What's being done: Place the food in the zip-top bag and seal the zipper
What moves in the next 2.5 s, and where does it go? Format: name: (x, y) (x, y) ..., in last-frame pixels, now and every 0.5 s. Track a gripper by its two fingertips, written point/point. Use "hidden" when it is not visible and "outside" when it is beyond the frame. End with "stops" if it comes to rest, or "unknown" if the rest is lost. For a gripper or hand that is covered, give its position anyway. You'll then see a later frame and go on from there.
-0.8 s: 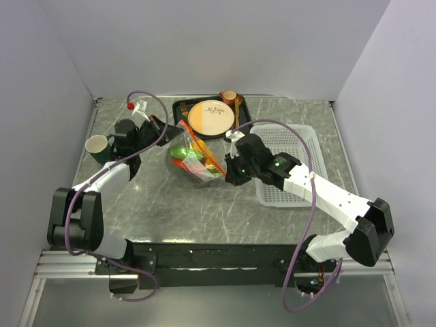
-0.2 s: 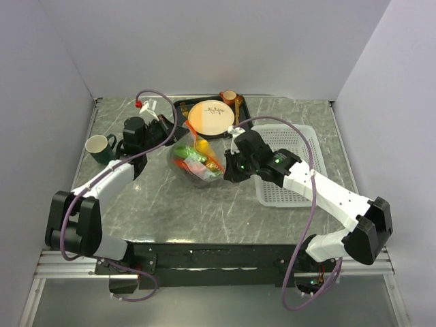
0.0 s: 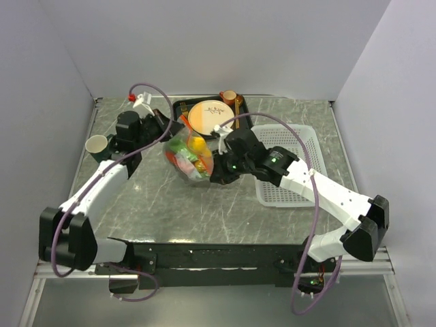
clear zip-top bag of food: (189, 154) (185, 151) (165, 154) (177, 159) (192, 165) (200, 168)
robot's left gripper: (184, 125)/(184, 125) (173, 123)/(173, 123) (161, 122)/(161, 122) (173, 135)/(173, 135) (197, 132)/(203, 132) (206, 128)/(223, 129)
robot's right gripper: (212, 179)/(212, 179) (207, 163)/(207, 163) (192, 179)/(192, 179) (201, 193)/(201, 193) (228, 191)/(229, 191) (243, 172)/(264, 179)

